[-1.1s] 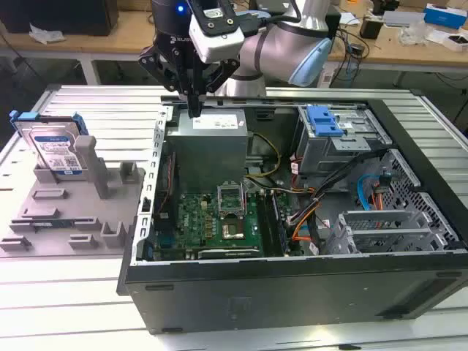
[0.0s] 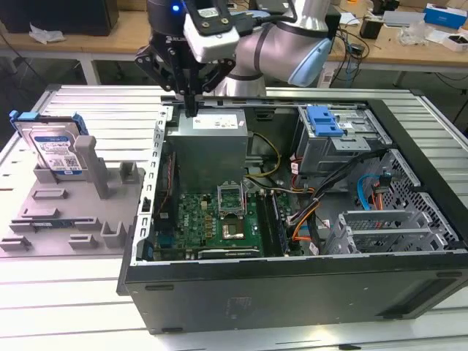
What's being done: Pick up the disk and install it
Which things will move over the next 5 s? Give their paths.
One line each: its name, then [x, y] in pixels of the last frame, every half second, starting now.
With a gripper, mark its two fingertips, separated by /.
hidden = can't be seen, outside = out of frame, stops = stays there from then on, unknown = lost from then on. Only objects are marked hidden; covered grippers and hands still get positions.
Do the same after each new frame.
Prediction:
gripper: [189, 128]/[189, 128] [157, 124]/[157, 124] [139, 122]/[138, 122] [120, 120]/[120, 120] [102, 120]/[102, 120] [82, 122]/[82, 122] [69, 122]/[68, 122] [64, 122]/[64, 122] stops

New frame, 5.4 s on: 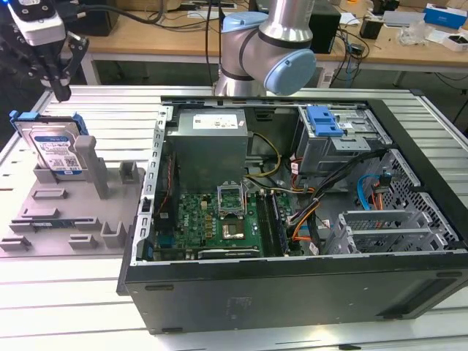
gripper: [63, 123]/[63, 123] [63, 123]/[62, 123] [71, 120]/[52, 126] [74, 118]/[47, 128] [73, 117]/[47, 130] [72, 117]/[47, 131] [71, 118]/[48, 132] [69, 119]/[50, 135] [68, 121]/[52, 137] stops

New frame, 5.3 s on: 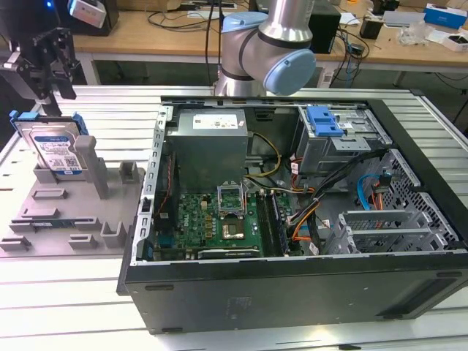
gripper: [67, 123]/[55, 140] [69, 122]/[58, 139] [67, 122]/[57, 139] [66, 122]/[56, 139] [62, 120]/[52, 137] [52, 121]/[42, 137] [45, 126]/[35, 142] [38, 130]/[29, 146] [37, 132]/[29, 149] [38, 135]/[30, 151] [38, 137]/[30, 153]

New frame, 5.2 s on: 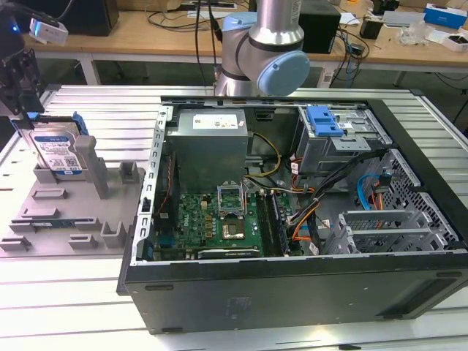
gripper: [38, 138]/[30, 154] [38, 141]/[30, 157] [38, 142]/[30, 158] [38, 142]/[31, 159] [39, 143]/[31, 160] [41, 144]/[33, 161] [41, 146]/[33, 162] stops

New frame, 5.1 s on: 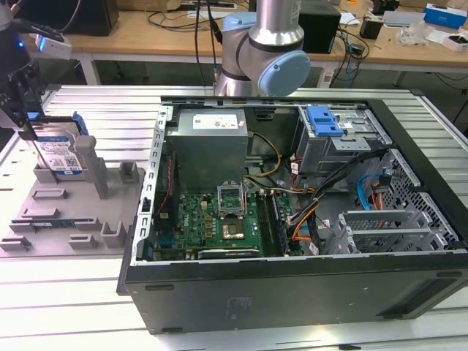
hard disk in blue caddy: [56, 146] [56, 146] [56, 146] [56, 146] [56, 146] [56, 146] [56, 145] [54, 141] [53, 137] [49, 125] [45, 111]
gripper: [42, 148]/[35, 165] [41, 152]/[36, 163] [41, 152]/[36, 163] [41, 153]/[36, 164] [41, 154]/[37, 164] [41, 154]/[37, 164] [41, 154]/[37, 164] [39, 150]/[34, 161] [35, 144]/[30, 154] [31, 136]/[26, 146] [24, 125]/[19, 135]

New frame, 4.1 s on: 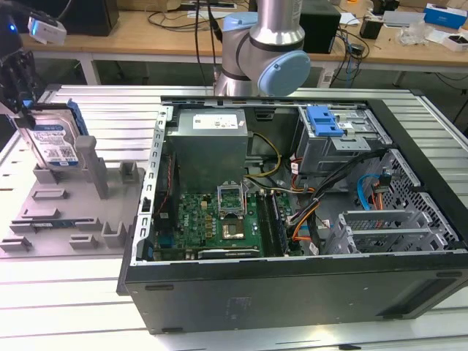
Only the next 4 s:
hard disk in blue caddy: [53, 136] [48, 122] [44, 108] [39, 94] [34, 73] [28, 48] [34, 51] [40, 54] [46, 57]
gripper: [34, 142]/[29, 153] [30, 134]/[24, 144] [22, 121]/[16, 131] [12, 103]/[6, 113] [1, 79]/outside outside outside outside [9, 60]/[1, 69]

